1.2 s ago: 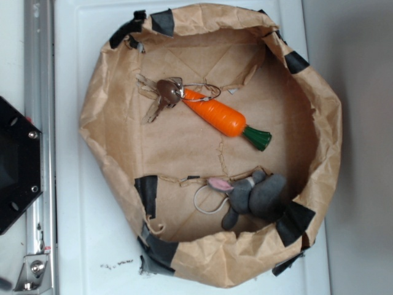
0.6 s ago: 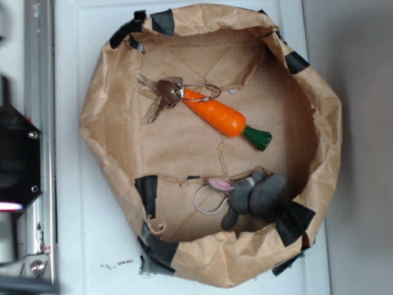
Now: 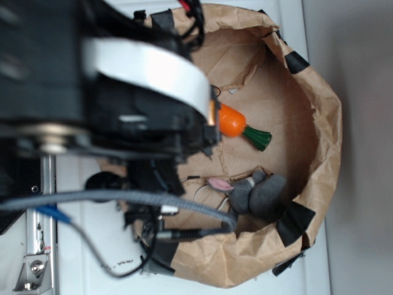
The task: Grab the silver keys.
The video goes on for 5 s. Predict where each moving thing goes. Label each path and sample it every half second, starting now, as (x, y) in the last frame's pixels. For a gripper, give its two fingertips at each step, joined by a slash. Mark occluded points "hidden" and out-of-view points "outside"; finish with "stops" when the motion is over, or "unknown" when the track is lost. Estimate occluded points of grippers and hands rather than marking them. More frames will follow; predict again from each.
orange toy carrot: (226, 119) (226, 119) (226, 119) (226, 119) (226, 119) (226, 119) (226, 119) (226, 119) (232, 112) (237, 107) (241, 124)
black robot gripper: (147, 178)/(150, 83) (174, 168)/(177, 83) (184, 165)/(187, 83) (182, 153)/(185, 73) (179, 141)/(183, 64) (179, 139)/(183, 66) (178, 138)/(182, 68) (189, 126)/(191, 74) (188, 113)/(190, 88) (187, 106)/(188, 96) (190, 108)/(192, 99)

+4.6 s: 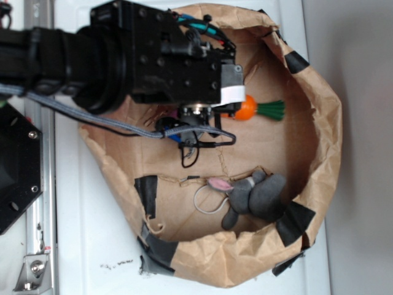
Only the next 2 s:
orange toy carrot: (238, 107) (242, 129) (246, 135) hidden hidden
black robot gripper: (187, 106)/(188, 96) (191, 109)/(193, 100) (196, 129)/(198, 120) (204, 148)/(206, 138) (211, 148)/(213, 138)

